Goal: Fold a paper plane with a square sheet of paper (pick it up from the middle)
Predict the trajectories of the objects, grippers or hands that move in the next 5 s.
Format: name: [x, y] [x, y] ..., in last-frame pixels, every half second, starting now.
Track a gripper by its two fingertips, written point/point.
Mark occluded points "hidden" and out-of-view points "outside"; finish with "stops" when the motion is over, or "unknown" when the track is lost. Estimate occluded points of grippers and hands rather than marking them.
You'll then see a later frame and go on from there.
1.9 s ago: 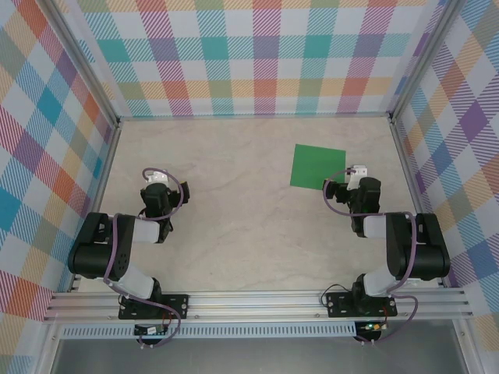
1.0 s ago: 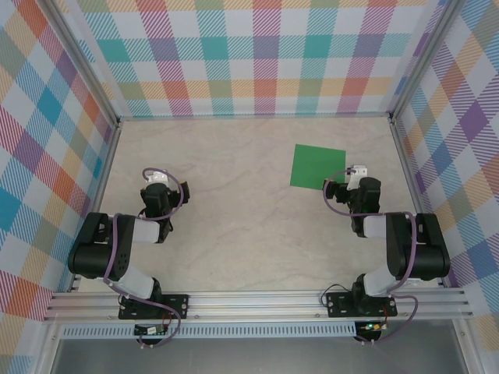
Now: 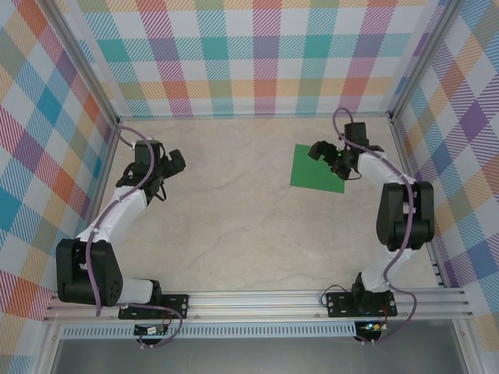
green paper sheet: [318, 168] [318, 169] [306, 196] [299, 216] [300, 221] [301, 224] [301, 224] [301, 224] [303, 224] [303, 223] [296, 223]
robot's left gripper: [149, 169]/[175, 158] [159, 181]/[183, 168] [169, 185]/[192, 172] [181, 185]/[203, 173] [185, 190]/[206, 177] [185, 190]/[206, 177] [186, 192]/[207, 179] [186, 192]/[207, 179] [186, 193]/[207, 180] [187, 194]/[208, 180] [190, 199]/[210, 185]
robot's right gripper: [311, 155]/[331, 169] [290, 160]/[309, 172] [277, 187]/[299, 196] [273, 220]/[300, 227] [280, 219]/[306, 216] [285, 223]/[309, 221] [289, 223]/[309, 222] [290, 221]/[311, 221] [287, 224]/[313, 222] [290, 223]/[309, 223] [285, 228]/[312, 229]

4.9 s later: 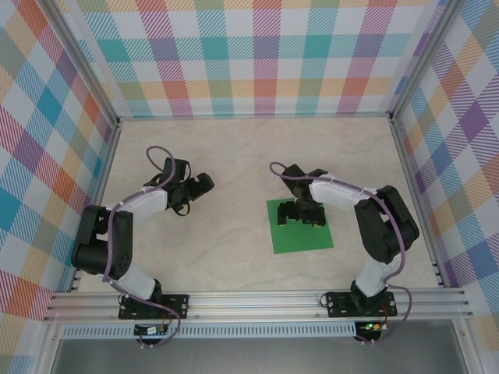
green paper sheet: [299, 224] [281, 219] [264, 214] [246, 208] [244, 205] [247, 206] [254, 212] [258, 215] stops
robot's left gripper: [189, 199]/[210, 185] [195, 200]/[214, 186] [213, 207]/[224, 194] [221, 203]/[229, 190] [231, 210]/[237, 200] [237, 204]/[238, 202] [244, 204]/[244, 204] [251, 210]/[251, 210] [250, 212]/[251, 210] [239, 206]/[247, 201] [234, 207]/[243, 202]
robot's right gripper: [285, 224]/[312, 225] [291, 234]/[310, 235] [265, 216]/[270, 218] [248, 215]/[254, 219] [246, 209]/[251, 215] [246, 209]/[251, 216] [258, 205]/[272, 214] [261, 211]/[274, 219] [265, 213]/[276, 219] stops

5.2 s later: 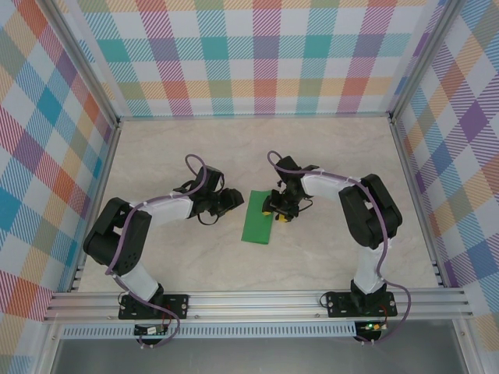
robot's left gripper: [233, 206]/[241, 201] [232, 206]/[240, 201] [236, 208]/[243, 204] [243, 211]/[249, 207] [246, 208]/[250, 206] [247, 210]/[250, 208] [253, 212]/[254, 212] stops
robot's right gripper: [267, 214]/[278, 219] [268, 215]/[278, 219] [268, 216]/[278, 220] [268, 216]/[278, 221] [268, 217]/[278, 221] [267, 217]/[278, 222] [267, 217]/[278, 222] [267, 217]/[278, 222] [267, 216]/[278, 221] [270, 209]/[280, 213] [260, 211]/[260, 211]

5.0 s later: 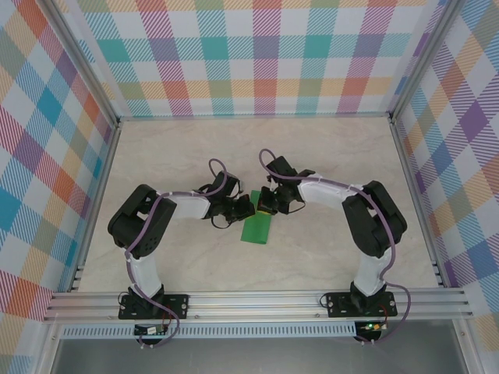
robot's right gripper: [259, 211]/[259, 211] [260, 217]/[260, 217] [276, 220]/[276, 220] [264, 205]/[264, 205] [269, 213]/[269, 213] [270, 202]/[270, 202] [277, 199]/[277, 199] [269, 195]/[269, 195] [280, 188]/[280, 188] [269, 214]/[269, 214] [263, 227]/[263, 227]

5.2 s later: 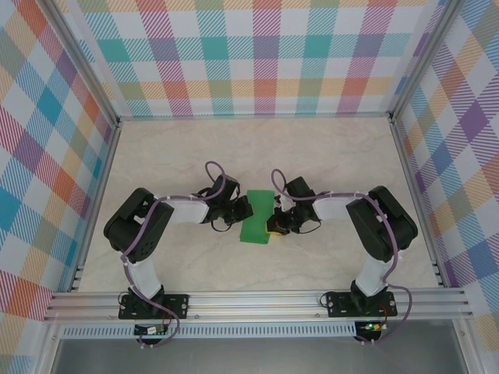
robot's left gripper: [249, 217]/[249, 217] [249, 217]/[249, 217] [249, 217]/[249, 217] [246, 211]/[246, 211] [245, 210]/[245, 210] [252, 212]/[252, 212] [261, 223]/[261, 223] [260, 224]/[260, 224] [259, 226]/[259, 226] [260, 225]/[260, 225] [266, 218]/[266, 218]
robot's right gripper: [267, 232]/[267, 232] [261, 230]/[261, 230] [268, 245]/[268, 245] [259, 216]/[259, 216] [257, 206]/[257, 206] [258, 208]/[258, 208] [258, 208]/[258, 208] [259, 208]/[259, 208] [264, 191]/[264, 191] [266, 186]/[266, 186] [259, 205]/[259, 205]

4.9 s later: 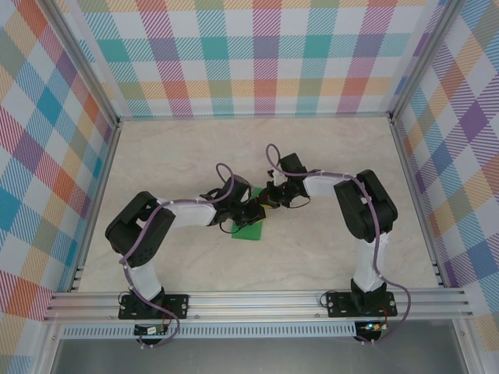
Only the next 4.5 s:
robot's left gripper: [265, 217]/[265, 217] [265, 224]/[265, 224] [263, 235]/[263, 235] [258, 239]/[258, 239] [222, 215]/[236, 209] [197, 223]/[220, 209] [203, 223]/[224, 208] [219, 229]/[235, 215] [233, 230]/[245, 219] [236, 228]/[246, 220]
robot's right gripper: [258, 203]/[258, 203] [260, 205]/[260, 205] [260, 205]/[260, 205] [260, 205]/[260, 205] [257, 193]/[266, 196] [251, 203]/[264, 204] [249, 196]/[261, 197] stops

